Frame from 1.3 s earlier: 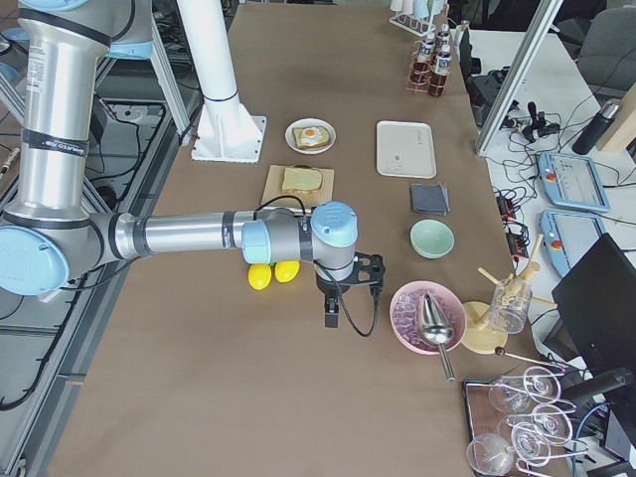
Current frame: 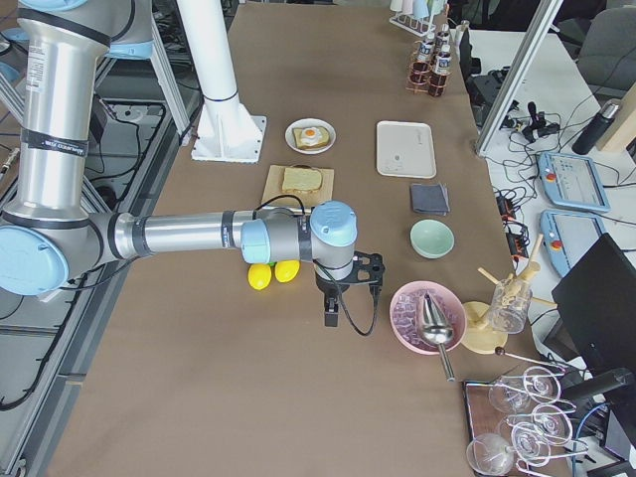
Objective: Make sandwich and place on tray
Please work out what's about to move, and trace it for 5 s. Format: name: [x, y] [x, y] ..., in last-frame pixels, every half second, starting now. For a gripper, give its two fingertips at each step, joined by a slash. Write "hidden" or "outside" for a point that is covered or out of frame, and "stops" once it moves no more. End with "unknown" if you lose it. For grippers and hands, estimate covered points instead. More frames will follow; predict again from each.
robot's right gripper: [334, 288]/[332, 321] [336, 287]/[334, 320] [342, 284]/[341, 317] [345, 282]/[345, 315] [345, 281]/[345, 314] [345, 282]/[344, 314] [345, 281]/[345, 314] [348, 274]/[350, 306] [367, 234]/[371, 262] [367, 197]/[370, 222] [349, 176]/[350, 198]

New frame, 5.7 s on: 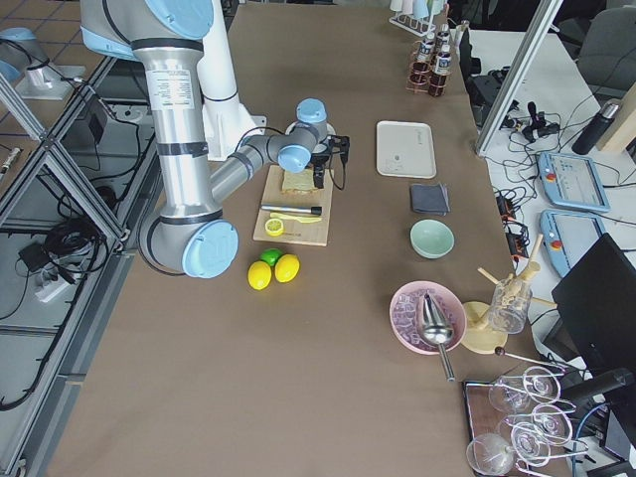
plain bread slice: [302, 180] [302, 180] [302, 180] [302, 180] [302, 180] [302, 179] [302, 178] [306, 171] [310, 157] [312, 144] [312, 138]
robot's right gripper: [321, 166]/[319, 187] [306, 172]/[304, 192] [300, 175]/[298, 195] [299, 175]/[298, 192] [299, 176]/[297, 193] [299, 178]/[297, 194] [299, 183]/[298, 190] [304, 178]/[303, 179] [309, 160]/[309, 161] [312, 141]/[312, 141] [309, 137]/[309, 138]

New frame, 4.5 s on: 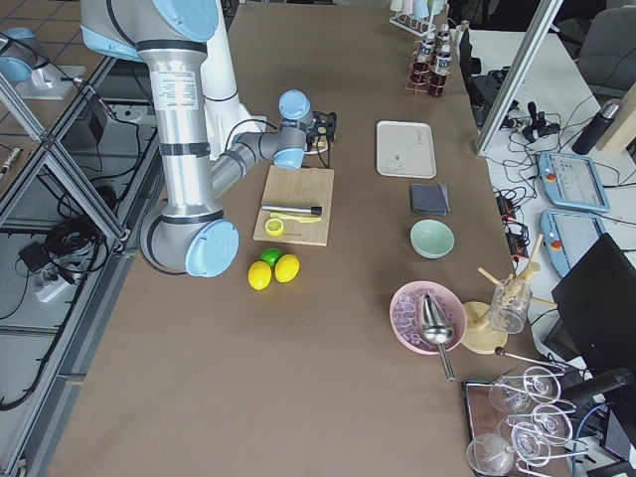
robot's right gripper: [312, 140]/[312, 141] [309, 137]/[308, 138] [304, 129]/[303, 130] [304, 123]/[304, 124] [309, 127]/[309, 128] [310, 131]/[310, 132] [310, 134]/[310, 135] [306, 133]/[306, 134] [306, 133]/[306, 134] [310, 125]/[308, 142] [314, 114]/[311, 137]

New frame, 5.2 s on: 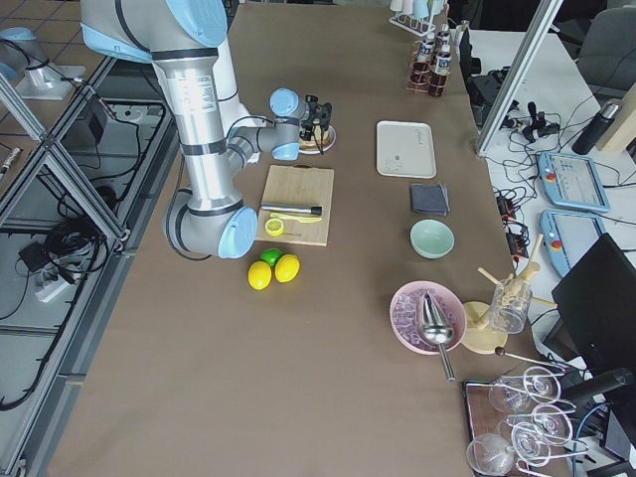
robot's left gripper: outside outside [381, 15]/[379, 23] [375, 66]/[371, 73] [369, 94]/[363, 101] [367, 96]/[359, 102] [366, 92]/[357, 96] [362, 89]/[353, 92] [345, 102]/[340, 105] [340, 102]/[336, 105] [332, 108]/[328, 111]
robot's right gripper: [317, 110]/[313, 134] [339, 119]/[334, 143] [350, 136]/[346, 159] [352, 141]/[348, 164] [356, 142]/[353, 166] [358, 143]/[354, 168] [359, 143]/[355, 167] [359, 151]/[354, 176] [359, 162]/[355, 187] [359, 173]/[355, 198] [363, 188]/[360, 215]

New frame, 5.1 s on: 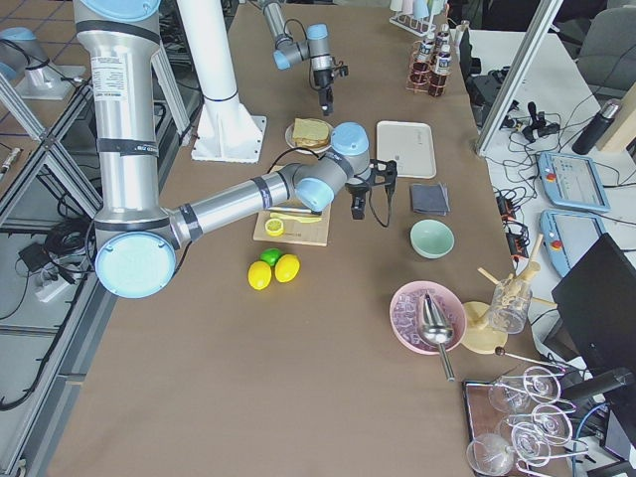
plain bread slice: [311, 131] [311, 131] [311, 131] [305, 130] [298, 128] [292, 126] [301, 125] [312, 123] [325, 122] [345, 123] [363, 125]
round white plate: [310, 136] [310, 136] [310, 136] [309, 135] [307, 134] [305, 132] [316, 130] [327, 129] [340, 127] [358, 128] [375, 130]
bread slice with fried egg: [311, 137] [311, 137] [311, 137] [309, 136] [307, 135] [305, 133] [315, 131] [326, 130] [339, 128] [357, 129] [374, 131]
robot's left gripper: [330, 110]/[326, 113] [324, 112]/[321, 114] [320, 115]/[319, 116] [314, 118]/[312, 120] [309, 120]/[307, 122] [310, 118]/[310, 118] [314, 115]/[313, 115] [322, 113]/[322, 114] [332, 111]/[332, 111] [340, 109]/[340, 109] [358, 117]/[358, 117]

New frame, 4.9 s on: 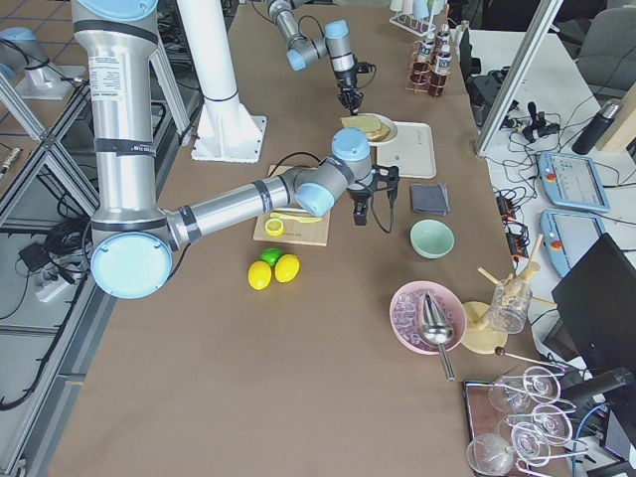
plain bread slice: [361, 124] [376, 128] [392, 132] [402, 137] [399, 141] stops
round white plate: [373, 129] [388, 131] [404, 134] [413, 137] [409, 142] stops
bread slice with fried egg: [372, 130] [387, 133] [402, 135] [411, 139] [408, 143] stops
robot's left gripper: [354, 116]/[355, 116] [378, 116]/[378, 116] [390, 119]/[390, 119] [394, 124]/[394, 124] [390, 128]/[390, 128] [389, 130]/[389, 130] [384, 128]/[393, 131] [385, 119]/[398, 122] [376, 105]/[386, 110] [372, 74]/[375, 83] [374, 56]/[375, 65]
robot's right gripper: [366, 195]/[363, 222] [366, 196]/[363, 222] [365, 195]/[363, 221] [366, 194]/[363, 221] [366, 194]/[364, 221] [366, 195]/[363, 222] [366, 196]/[363, 222] [365, 196]/[363, 222] [366, 196]/[363, 222] [365, 215]/[364, 242] [364, 268]/[370, 297]

